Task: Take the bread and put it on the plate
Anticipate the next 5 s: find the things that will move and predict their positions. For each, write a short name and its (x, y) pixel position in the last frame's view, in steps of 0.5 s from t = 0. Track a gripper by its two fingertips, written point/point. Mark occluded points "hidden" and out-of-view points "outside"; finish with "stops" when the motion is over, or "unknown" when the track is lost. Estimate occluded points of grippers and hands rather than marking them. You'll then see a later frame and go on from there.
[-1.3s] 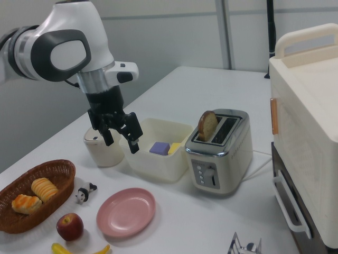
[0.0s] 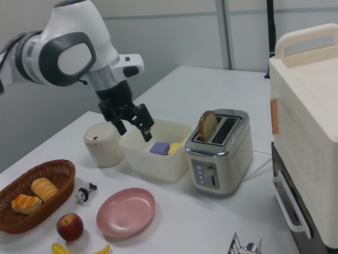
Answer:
slice of bread: (209, 134) (209, 134) (209, 134) (210, 131) (210, 127) (207, 114) (199, 86) (171, 102) (140, 132) (124, 162) (113, 188)
gripper: (149, 139)/(125, 134) (174, 133)/(151, 128) (199, 129)/(176, 125) (207, 131)/(189, 127) (204, 130)/(202, 130) (204, 109)/(201, 109) (191, 72)/(188, 72) (169, 92)/(167, 91) (135, 123)/(133, 122) (114, 155)/(111, 154) (111, 175)/(108, 175)

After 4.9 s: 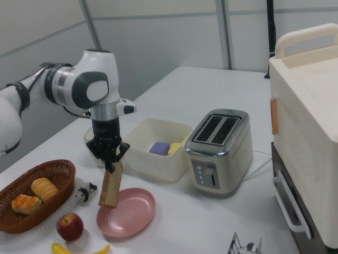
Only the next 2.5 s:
slice of bread: (111, 185) (120, 198) (128, 211) (130, 214) stops
gripper: (112, 172)/(110, 171) (109, 180)/(100, 179) (138, 189)/(112, 187) (160, 178)/(134, 178) (163, 155)/(140, 154) (154, 148)/(133, 141)

